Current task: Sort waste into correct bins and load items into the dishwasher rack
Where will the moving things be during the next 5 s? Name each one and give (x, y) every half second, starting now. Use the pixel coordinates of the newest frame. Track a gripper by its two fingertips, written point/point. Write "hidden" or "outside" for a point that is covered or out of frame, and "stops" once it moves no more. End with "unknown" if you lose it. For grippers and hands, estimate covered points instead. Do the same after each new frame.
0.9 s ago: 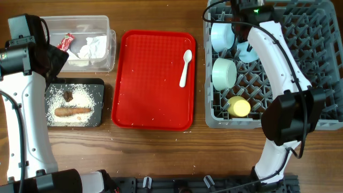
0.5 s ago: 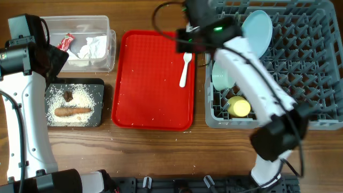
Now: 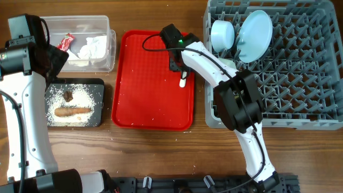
white plastic spoon: (185, 68) (185, 66) (223, 77) (262, 88) stops
robot's left gripper: (38, 88)/(57, 61) (38, 88)/(57, 61) (38, 88)/(57, 61) (39, 88)/(57, 61) (39, 88)/(57, 61) (39, 88)/(57, 61) (39, 88)/(57, 61) (32, 90)/(51, 59) (61, 137)/(83, 111) (68, 131)/(84, 110) (66, 111)/(81, 96)
robot's right gripper: (181, 66)/(189, 66) (184, 63)/(185, 63) (278, 72)/(278, 72) (263, 68)/(290, 83) (268, 83)/(302, 87) (255, 95)/(277, 100) stops

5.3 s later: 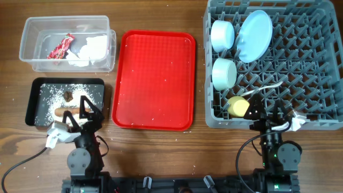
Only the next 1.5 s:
robot's left gripper: (67, 110)/(84, 96) (78, 106)/(104, 99) stops

